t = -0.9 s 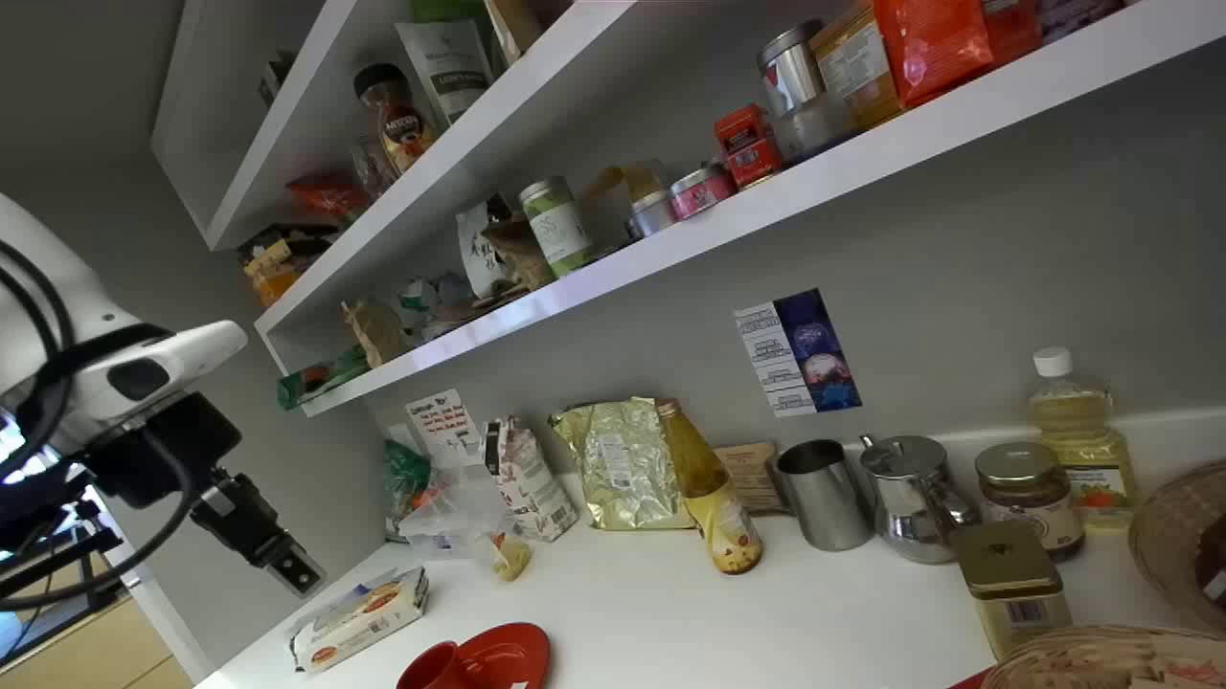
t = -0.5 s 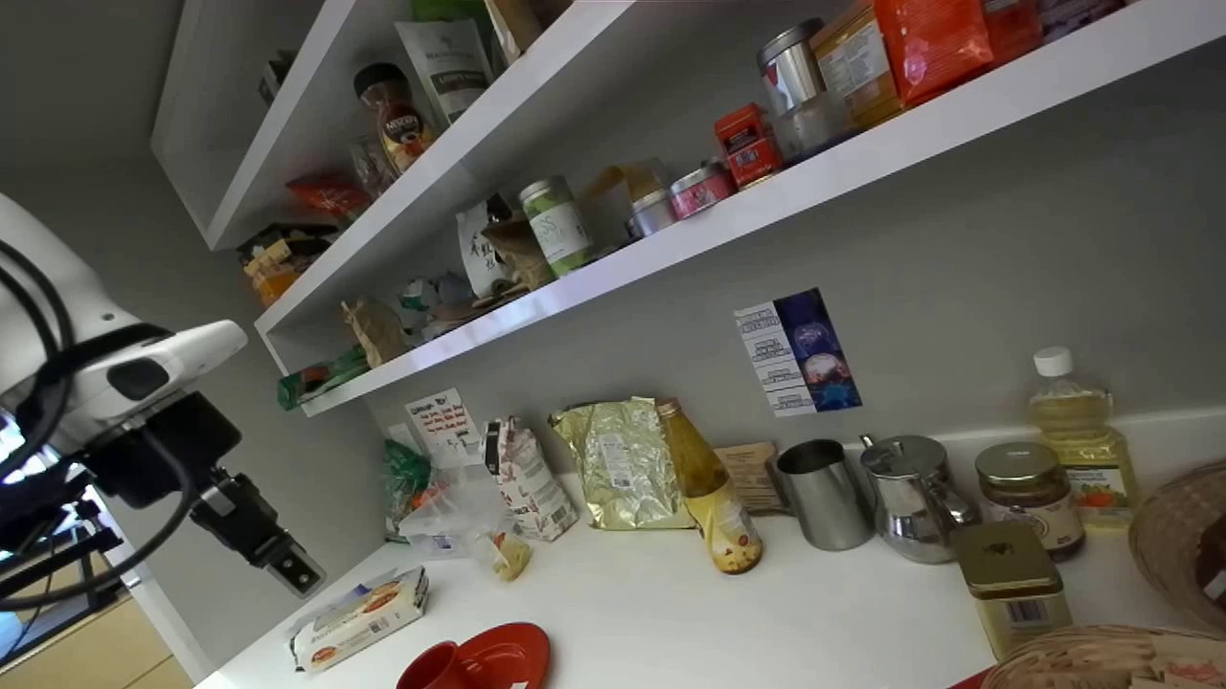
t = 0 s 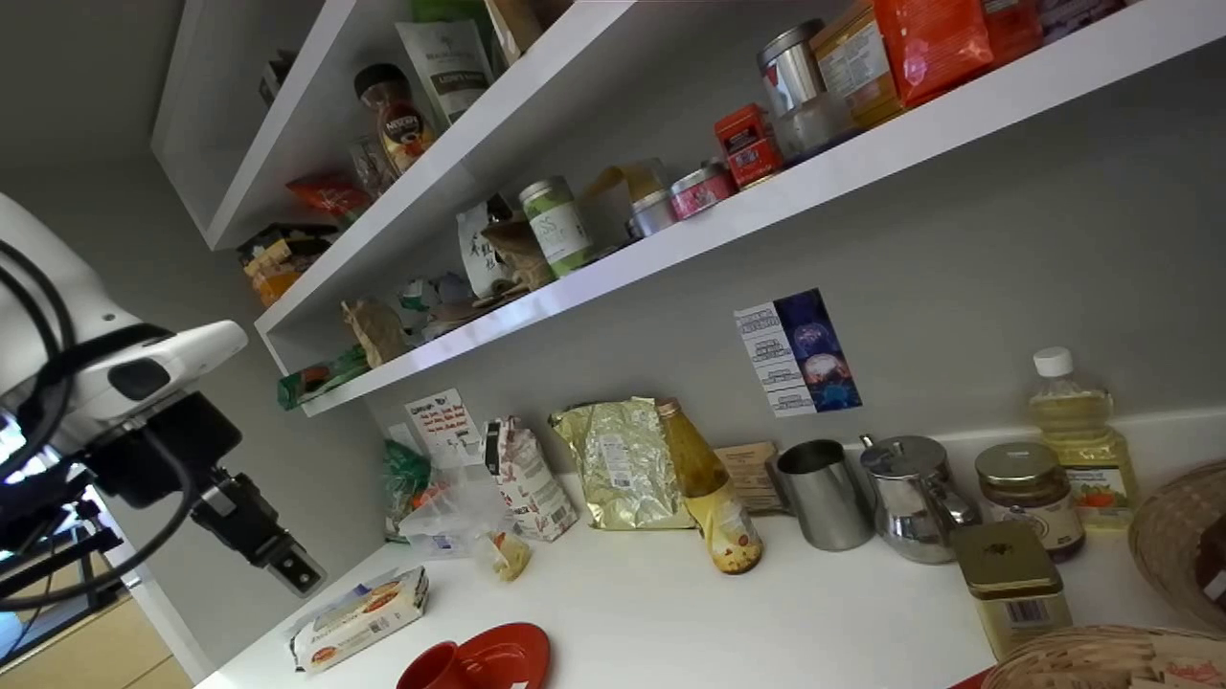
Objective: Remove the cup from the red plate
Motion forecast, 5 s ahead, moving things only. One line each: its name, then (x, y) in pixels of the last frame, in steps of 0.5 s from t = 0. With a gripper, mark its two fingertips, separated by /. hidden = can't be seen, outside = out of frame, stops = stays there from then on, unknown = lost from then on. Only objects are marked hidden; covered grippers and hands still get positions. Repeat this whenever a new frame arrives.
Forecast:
red mug: (442, 681) (442, 681) (442, 681) (442, 681) (442, 681) (442, 681) (442, 681) (442, 681) (442, 681) (439, 679) (448, 647)
gripper: (318, 589)/(301, 566) (359, 519)/(329, 518) (413, 513)/(379, 518) (436, 575)/(403, 573) (405, 639)/(377, 628) (399, 678)/(373, 664) (420, 685)/(401, 666) (433, 687)/(420, 665) outside outside (438, 658)/(437, 656)

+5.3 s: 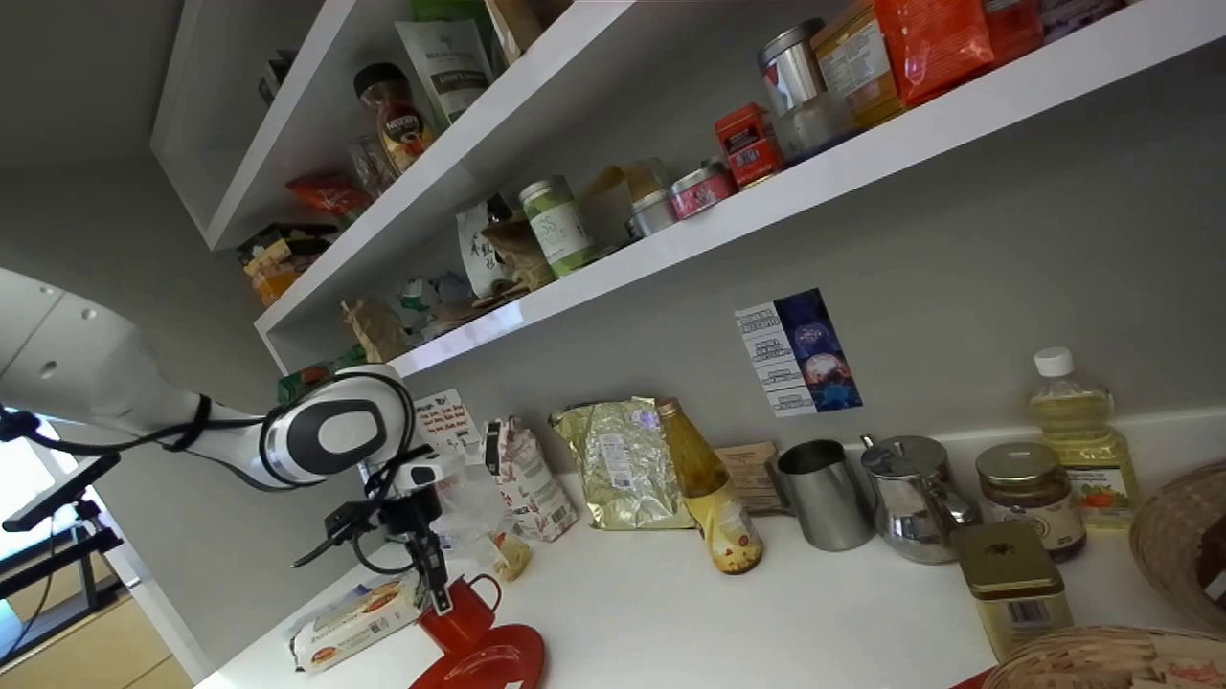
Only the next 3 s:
red mug: (460, 616) (446, 562) (421, 554) (409, 586) (398, 623) (394, 644) (396, 646)
gripper: (447, 616)/(445, 614) (438, 558)/(436, 557) (416, 539)/(414, 539) (410, 584)/(406, 584) (402, 618)/(398, 619) stops

